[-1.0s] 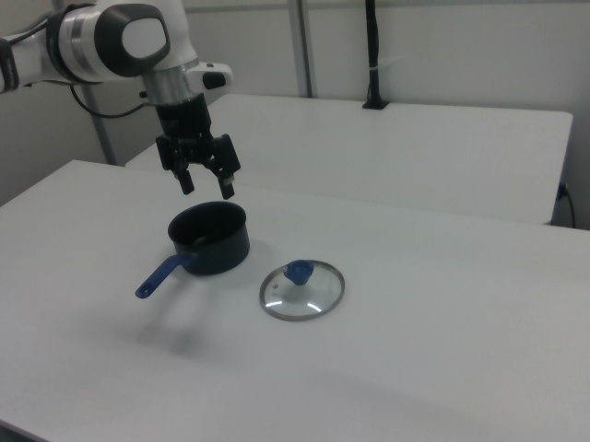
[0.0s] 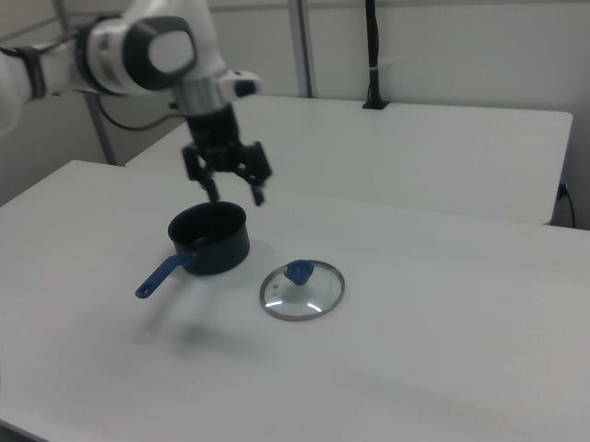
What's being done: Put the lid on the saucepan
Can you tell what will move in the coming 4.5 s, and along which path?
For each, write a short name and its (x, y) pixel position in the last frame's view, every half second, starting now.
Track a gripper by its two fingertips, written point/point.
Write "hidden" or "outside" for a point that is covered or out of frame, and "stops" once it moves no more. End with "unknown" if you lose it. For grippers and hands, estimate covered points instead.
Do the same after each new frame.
glass lid with blue knob: (302, 289) (302, 289) (301, 289) (300, 289) (287, 268) (254, 215) (220, 212) (205, 214) (205, 217) (205, 221)
gripper: (261, 204)/(220, 203) (317, 250)/(274, 251) (320, 273)/(280, 271) (316, 279)/(282, 276) (314, 268)/(289, 266) (268, 208)/(244, 205) (213, 199)/(191, 198) (216, 207)/(195, 206) (218, 207)/(193, 206) (223, 196)/(189, 195)

